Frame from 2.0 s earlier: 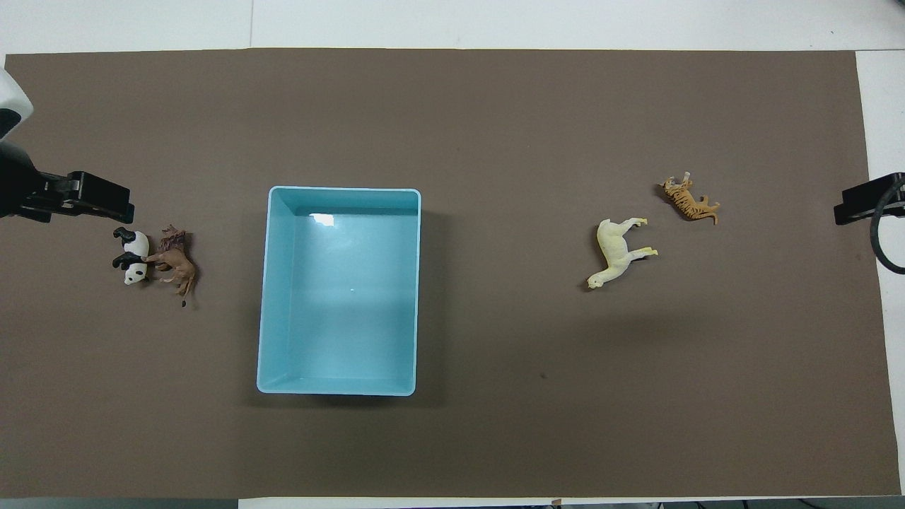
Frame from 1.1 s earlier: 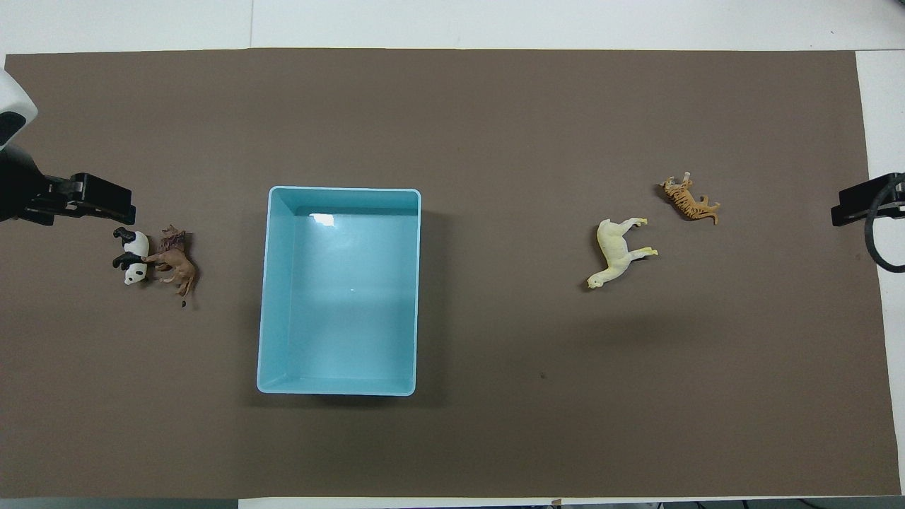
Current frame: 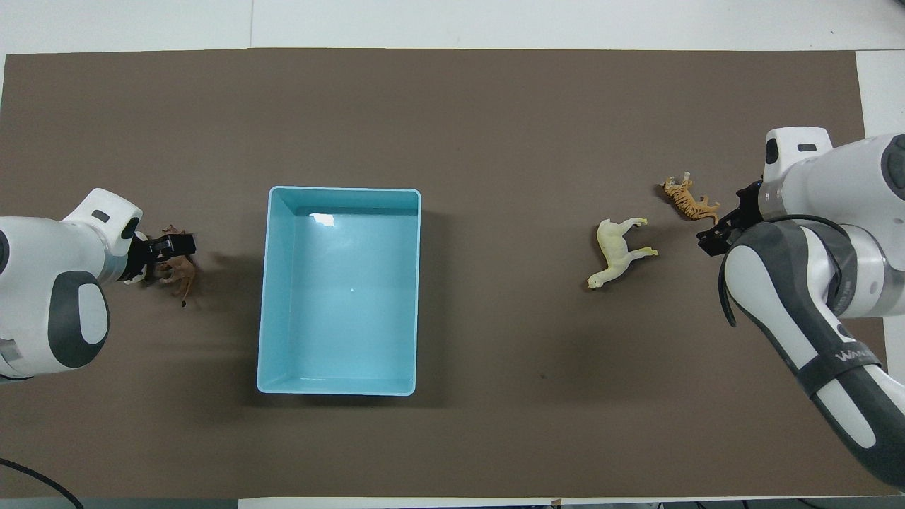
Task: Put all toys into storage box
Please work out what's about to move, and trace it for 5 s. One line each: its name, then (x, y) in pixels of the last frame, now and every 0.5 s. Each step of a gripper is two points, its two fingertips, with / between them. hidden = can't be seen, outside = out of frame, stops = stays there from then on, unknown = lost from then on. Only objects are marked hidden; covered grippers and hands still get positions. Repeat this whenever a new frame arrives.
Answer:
brown toy lion: (174, 263) (171, 258) (174, 249) (169, 231) (189, 221) (306, 251) (352, 295) (359, 305) hidden hidden (355, 310)
orange toy tiger: (689, 199) (689, 199) (689, 199) (687, 199) (689, 196) (718, 176) (638, 179) hidden (388, 272) (397, 266) (397, 268)
robot's left gripper: (189, 245)/(141, 260) (196, 244)/(150, 260) (198, 247)/(165, 258) (183, 235)/(164, 241) (197, 216)/(178, 224) (315, 230)/(294, 241) (271, 221)/(213, 241) (109, 223)/(49, 221) (138, 249)/(84, 247) (147, 263)/(96, 262) (156, 262)/(114, 262)
robot's right gripper: (739, 197)/(702, 236) (710, 187)/(679, 227) (703, 185)/(673, 224) (694, 199)/(673, 228) (691, 203)/(679, 219) (723, 184)/(708, 201) (668, 196)/(645, 210) (463, 272)/(436, 279) (369, 286)/(347, 291) (403, 272)/(346, 278) (587, 187)/(526, 200)

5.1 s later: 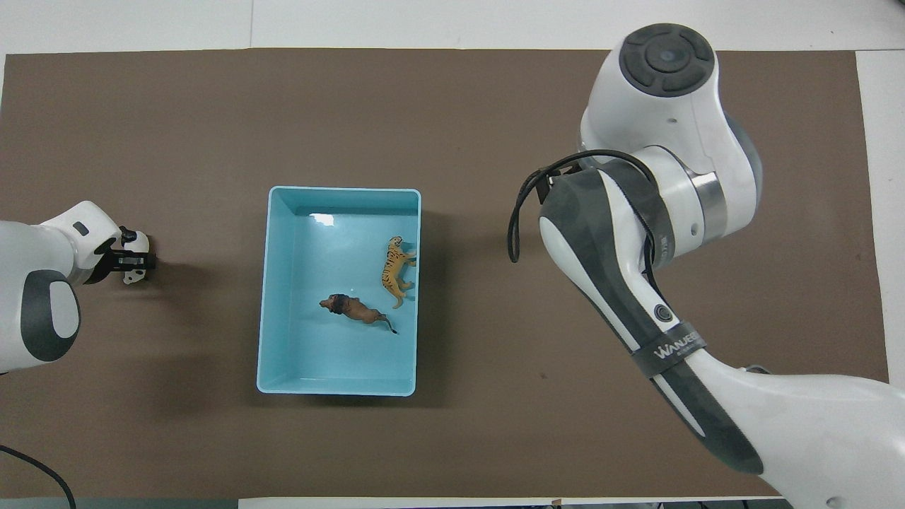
toy panda: (133, 256) (151, 229) (302, 248) (354, 265) (363, 269) (363, 269) (363, 269) hidden hidden (365, 273) (365, 273)
cream toy llama: hidden (619, 250) (619, 250) (617, 250) (615, 252) (606, 239) (441, 260) hidden hidden (351, 271) (351, 271)
robot's left gripper: (152, 259)/(117, 259) (169, 228)/(137, 232) (310, 241)/(277, 254) (300, 228)/(244, 255) (182, 252)/(107, 269) (139, 246)/(64, 256) (153, 243)/(80, 251) (152, 243)/(79, 251) (157, 244)/(84, 250) (155, 226)/(81, 232) (154, 225)/(80, 232)
robot's right gripper: (612, 185)/(553, 199) (644, 216)/(594, 234) (654, 217)/(606, 235) (627, 227)/(581, 244) (619, 237)/(587, 249) (597, 235)/(597, 235) (458, 235)/(457, 235) (361, 263)/(360, 263) (382, 257)/(340, 257) (493, 198)/(424, 197) (740, 106)/(667, 114)

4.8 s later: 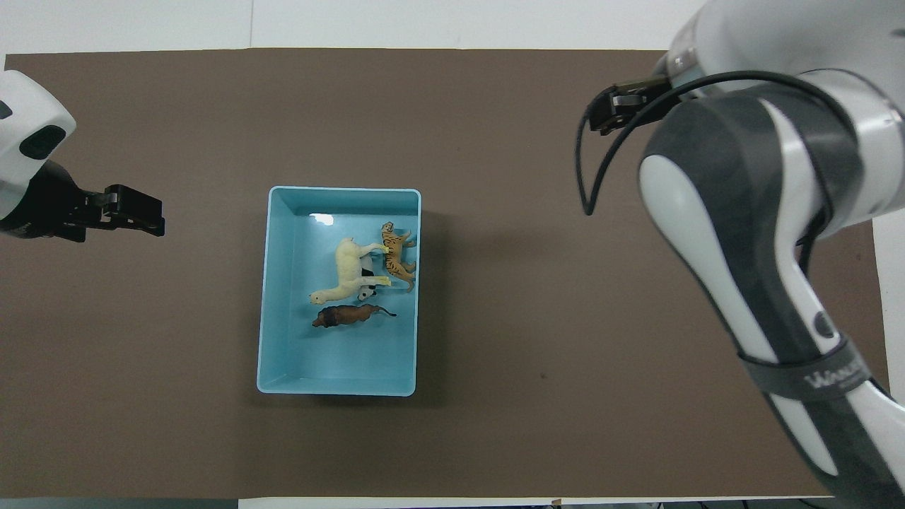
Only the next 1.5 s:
robot's right gripper: (684, 115)/(611, 125) (821, 136)/(743, 138) (877, 208)/(799, 203) (899, 215)/(818, 208)

